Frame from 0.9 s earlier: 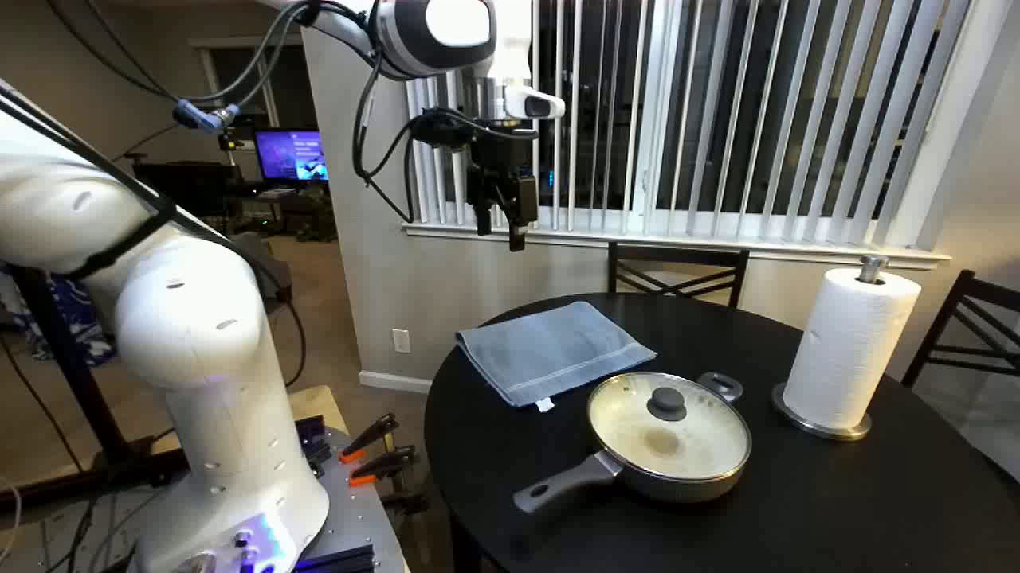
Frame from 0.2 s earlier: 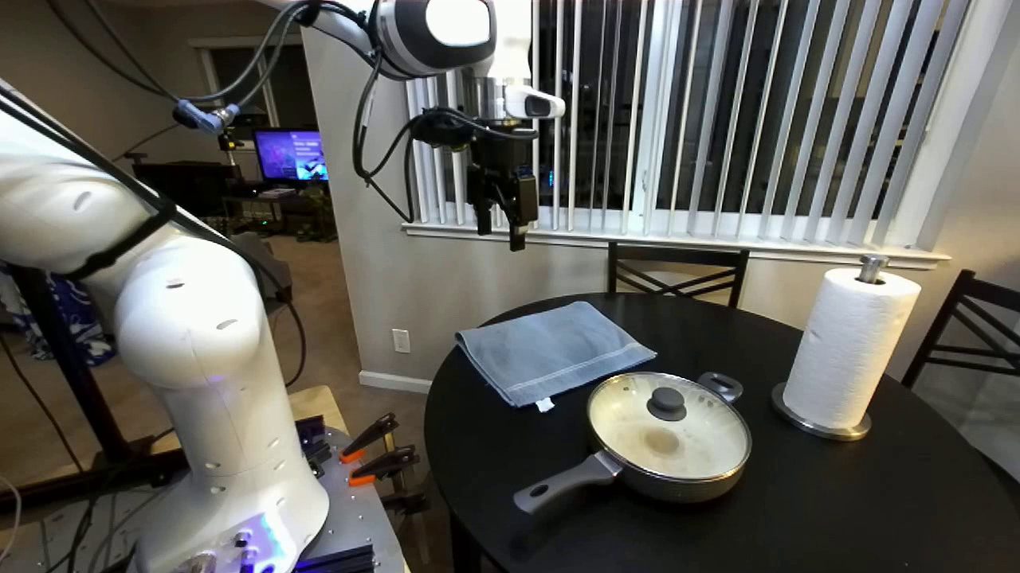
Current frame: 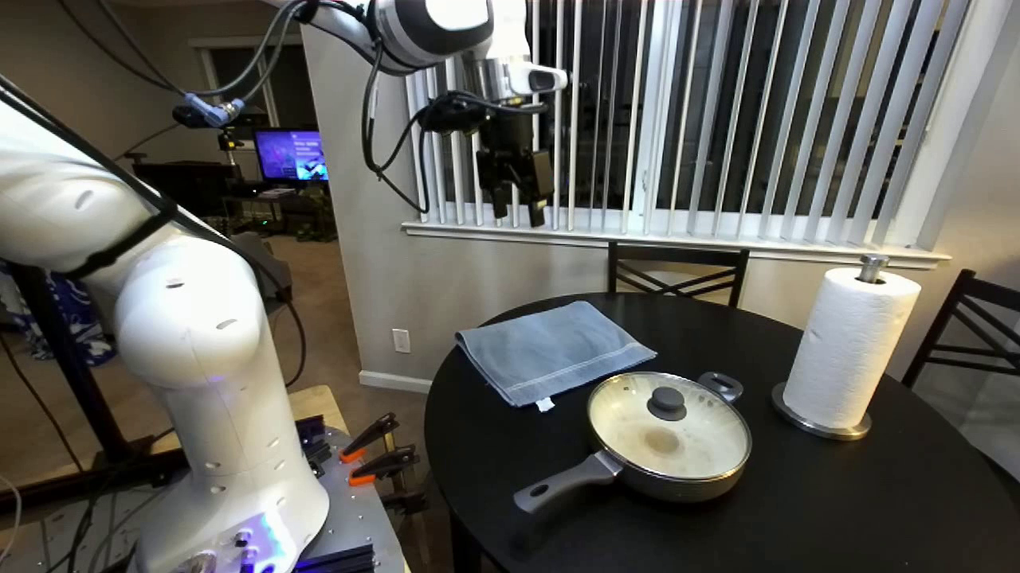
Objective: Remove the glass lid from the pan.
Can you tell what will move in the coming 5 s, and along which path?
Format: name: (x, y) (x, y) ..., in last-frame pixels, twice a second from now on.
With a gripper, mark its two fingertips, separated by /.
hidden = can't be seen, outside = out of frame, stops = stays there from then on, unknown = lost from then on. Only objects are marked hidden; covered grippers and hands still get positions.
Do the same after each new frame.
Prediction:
gripper: (537, 226)/(504, 218) (612, 191)/(573, 194) (646, 277)/(604, 268) (643, 338)/(605, 314) (649, 351)/(610, 324) (669, 364)/(629, 338) (682, 385)/(642, 360) (681, 400)/(643, 374) (682, 410)/(649, 378) (694, 414)/(661, 382) (694, 415)/(667, 388)

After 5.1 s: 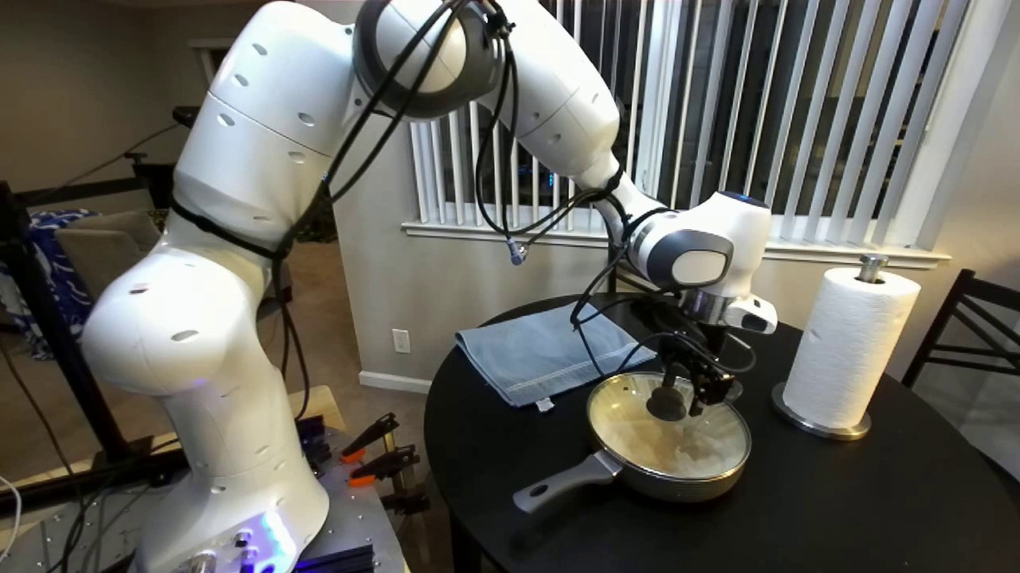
glass lid with gray knob: (669, 423) (669, 423) (669, 423) (669, 423) (669, 423) (669, 423) (666, 419) (653, 387) (641, 354) (598, 336) (551, 320)
gripper: (694, 414)/(669, 389) (698, 415)/(669, 385) (697, 419)/(666, 386) (690, 423)/(659, 390) (685, 424)/(653, 391) (676, 417)/(652, 393) (673, 415)/(654, 396) (682, 386)/(660, 369) (653, 343)/(628, 334) (590, 311)/(567, 308) (561, 309)/(539, 307)

